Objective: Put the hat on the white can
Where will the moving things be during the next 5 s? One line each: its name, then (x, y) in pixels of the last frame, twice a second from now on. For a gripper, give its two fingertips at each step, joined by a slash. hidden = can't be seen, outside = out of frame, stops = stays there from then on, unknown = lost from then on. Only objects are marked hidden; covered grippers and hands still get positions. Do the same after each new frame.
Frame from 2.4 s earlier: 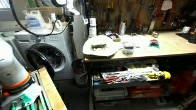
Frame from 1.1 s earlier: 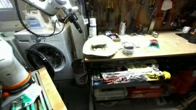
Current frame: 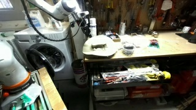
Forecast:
beige wide-brimmed hat: (100, 46) (100, 46) (100, 46) (100, 46) (100, 46) (100, 46) (101, 45) (101, 44) (101, 40) (101, 39) (102, 32)
gripper: (91, 37)/(88, 37) (95, 41)/(90, 41) (97, 41)/(91, 42) (98, 40)/(92, 43) (99, 41)/(92, 44) (99, 41)/(94, 44) (98, 43)/(96, 44) (99, 40)/(99, 40) (101, 33)/(100, 33) (101, 32)/(100, 32) (102, 25)/(102, 25)

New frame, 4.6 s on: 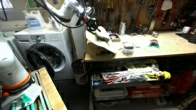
beige wide-brimmed hat: (101, 39) (102, 30) (102, 21) (101, 18) (100, 16) (99, 18) (97, 20) (97, 22) (96, 23) (94, 26) (93, 27)
gripper: (101, 31)/(100, 32) (102, 23)/(102, 24) (102, 15)/(102, 15) (101, 10)/(101, 11) (99, 9)/(99, 10) (98, 11)/(98, 12) (97, 13)/(96, 14) (96, 15)/(96, 15) (96, 16)/(96, 17) (96, 16)/(95, 18) (97, 13)/(94, 20)

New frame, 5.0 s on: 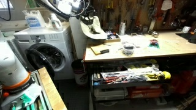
gripper: (97, 13)/(94, 20) (97, 12)/(94, 20) (97, 12)/(93, 20) (97, 14)/(92, 22) (94, 17)/(88, 22) (89, 20)/(82, 21) (87, 20)/(79, 20) (82, 20)/(75, 20) (77, 21)/(71, 20) stops

